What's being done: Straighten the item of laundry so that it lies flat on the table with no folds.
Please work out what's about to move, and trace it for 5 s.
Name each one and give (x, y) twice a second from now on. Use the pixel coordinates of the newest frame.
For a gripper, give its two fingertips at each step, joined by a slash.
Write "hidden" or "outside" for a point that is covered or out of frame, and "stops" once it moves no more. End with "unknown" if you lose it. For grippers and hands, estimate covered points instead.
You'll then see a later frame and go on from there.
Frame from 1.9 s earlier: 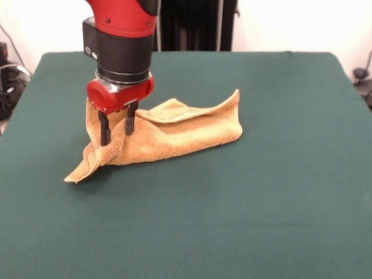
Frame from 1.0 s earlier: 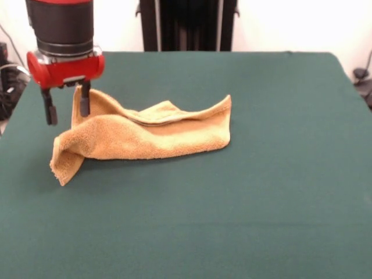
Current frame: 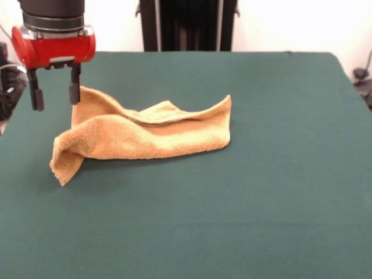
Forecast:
gripper: (76, 105)/(50, 110) (88, 124)/(63, 130) (94, 161)/(70, 169) (103, 171)/(81, 179) (96, 166)/(72, 174) (67, 132)/(36, 138) (46, 114)/(11, 118) (44, 113)/(8, 117) (44, 126)/(8, 130) (54, 136)/(20, 141) (57, 136)/(24, 141)

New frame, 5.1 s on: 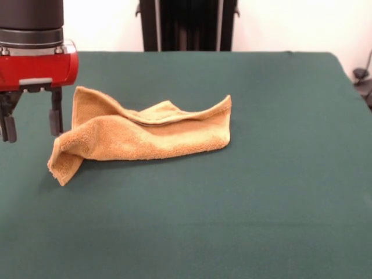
orange towel: (140, 134) (140, 134) (140, 134) (140, 134) (140, 134) (140, 134) (140, 134) (141, 133) (145, 129) stops
gripper: (59, 137)/(25, 142) (64, 137)/(29, 142) (76, 121)/(44, 126) (99, 108)/(71, 113) (102, 108)/(76, 111) (92, 114)/(67, 117) (96, 115)/(73, 117) (108, 113)/(87, 116) (130, 131)/(111, 136) (130, 135)/(111, 139) (131, 135)/(111, 140)

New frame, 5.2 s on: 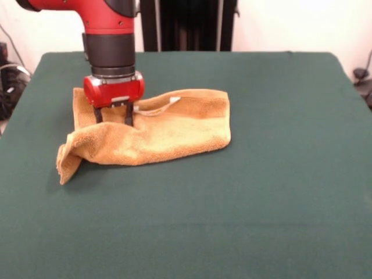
orange towel: (145, 129) (154, 132) (167, 138) (173, 141) (174, 142) (187, 151) (193, 159) stops
gripper: (131, 135)/(112, 140) (137, 138)/(118, 142) (169, 151)/(150, 155) (168, 154)/(149, 158) (169, 155)/(149, 159) (195, 154)/(175, 158) (233, 158)/(212, 162) (238, 165)/(216, 169) (217, 168)/(194, 172) (203, 142)/(177, 145) (194, 141)/(168, 144)

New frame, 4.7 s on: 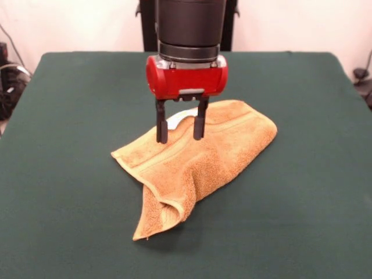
gripper: (200, 140)/(174, 143) (185, 144)/(159, 147) (151, 150)/(125, 152) (145, 154)/(120, 156) (146, 155)/(121, 158) (141, 159)/(115, 161) (135, 163)/(108, 166) (139, 183)/(112, 185) (156, 191)/(130, 195) (155, 192)/(129, 196) (145, 173)/(120, 176)

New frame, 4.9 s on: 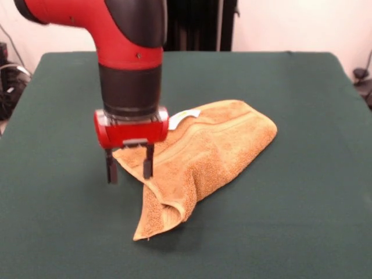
gripper: (152, 187)/(127, 191) (123, 144)/(97, 146) (101, 138)/(75, 138) (102, 138)/(77, 138) (111, 138)/(86, 138) (127, 138)/(103, 138) (126, 137)/(102, 138) (128, 142)/(105, 142) (126, 154)/(104, 155) stops

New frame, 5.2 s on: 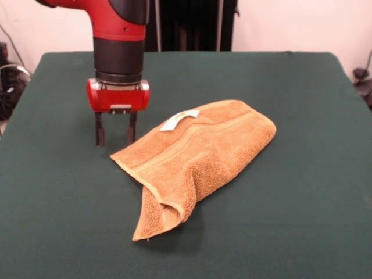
orange towel: (191, 162) (191, 162) (191, 162) (191, 162) (191, 162) (191, 162) (190, 162) (190, 163) (191, 164) (191, 165) (191, 169)
gripper: (132, 145)/(110, 146) (131, 136)/(109, 138) (132, 136)/(109, 138) (156, 139)/(134, 142) (163, 142)/(142, 144) (145, 144)/(124, 146) (144, 148)/(122, 150) (144, 148)/(123, 151) (146, 152)/(124, 154) (146, 153)/(124, 156) (146, 162)/(123, 165)

